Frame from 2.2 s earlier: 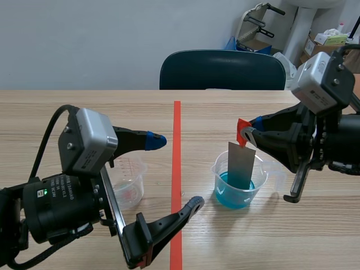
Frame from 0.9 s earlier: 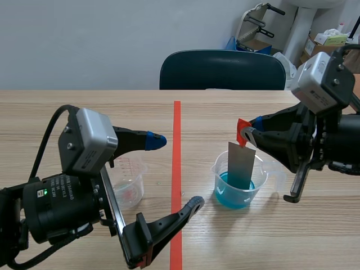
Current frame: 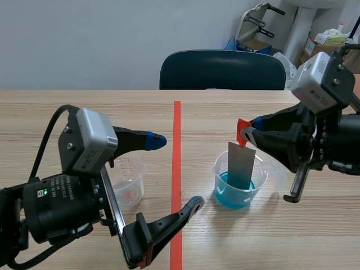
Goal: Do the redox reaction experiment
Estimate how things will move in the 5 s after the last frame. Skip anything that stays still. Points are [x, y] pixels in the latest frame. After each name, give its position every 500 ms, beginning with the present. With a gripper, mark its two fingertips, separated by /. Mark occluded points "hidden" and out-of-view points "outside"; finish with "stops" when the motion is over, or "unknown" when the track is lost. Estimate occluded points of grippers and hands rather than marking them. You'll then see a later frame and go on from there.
metal strip with red tab: [241, 161] [247, 136] [249, 120] [251, 104] [253, 94] stops
robot's right gripper: [247, 130]/[247, 129] [256, 101]/[257, 100] [252, 74]/[253, 73] [265, 44]/[266, 43] [267, 34]/[267, 33] stops

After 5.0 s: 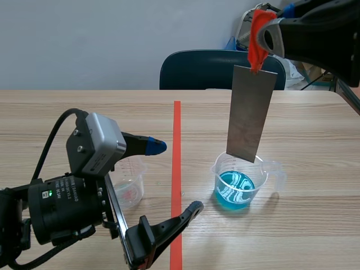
robot's left gripper: [163, 151]/[196, 200] [165, 153]/[194, 197] [177, 166]/[177, 166] [187, 136]/[187, 136] [183, 133]/[183, 133] [172, 146]/[172, 146] [182, 150]/[182, 150] [185, 150]/[185, 150] [168, 148]/[168, 148] [94, 134]/[136, 174] [41, 170]/[78, 237]

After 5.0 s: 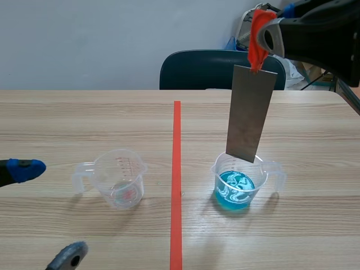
metal strip with red tab: [252, 96] [252, 96] [252, 96] [252, 96] [252, 96] [252, 96] [252, 96] [252, 96] [246, 96] [210, 90] [156, 91]
robot's left gripper: [41, 170]/[78, 237] outside/[32, 264] outside/[14, 261] outside/[11, 247] outside/[10, 242] outside/[10, 242] outside/[10, 243] outside/[12, 246] stops
robot's right gripper: [267, 34]/[267, 33] [267, 34]/[267, 33] [267, 34]/[267, 33] [267, 34]/[267, 33] [267, 34]/[267, 33] [267, 34]/[267, 33] [267, 34]/[267, 33] [267, 34]/[267, 33] [266, 35]/[267, 34] [222, 31]/[223, 30] [151, 26]/[152, 25]

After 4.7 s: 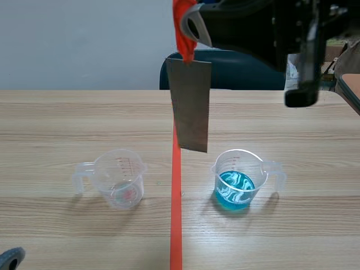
metal strip with red tab: [190, 87] [137, 96] [103, 103] [91, 109] [90, 112] [89, 112] [89, 112] [89, 112] [89, 112] [89, 112] [92, 118]
robot's right gripper: [193, 23]/[194, 22] [125, 24]/[126, 23] [77, 36]/[78, 35] [65, 50]/[66, 49] [65, 52]/[66, 51] [65, 52]/[66, 51] [65, 52]/[66, 51] [65, 52]/[66, 51] [65, 52]/[66, 51] [65, 52]/[66, 51] [71, 57]/[72, 56]

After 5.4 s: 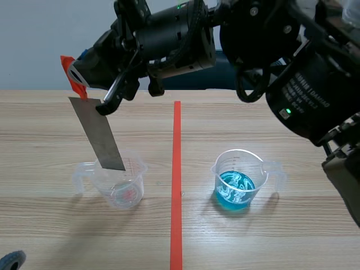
metal strip with red tab: [94, 124] [103, 142] [113, 155] [110, 165] [106, 174] [104, 179] [104, 179] [104, 179] [104, 179] [104, 180] [102, 183]
robot's right gripper: [75, 69]/[75, 69] [90, 102]/[91, 102] [99, 115]/[99, 114] [84, 136]/[110, 98] [65, 147]/[95, 102] stops

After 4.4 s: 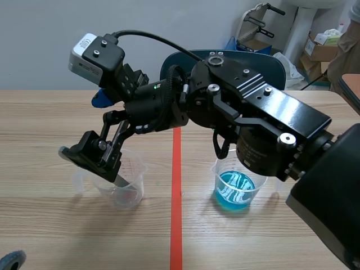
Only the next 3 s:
metal strip with red tab: [104, 179] [103, 182] [101, 185] stops
robot's left gripper: outside/[13, 249] outside/[13, 249] outside/[13, 249] outside/[13, 250] outside/[4, 196] outside/[40, 151] [39, 114]/[96, 147]
robot's right gripper: [64, 147]/[95, 103] [64, 147]/[95, 103] [60, 143]/[92, 99] [88, 87]/[145, 41] [195, 137]/[252, 95] [225, 170]/[285, 128] [225, 165]/[285, 124]

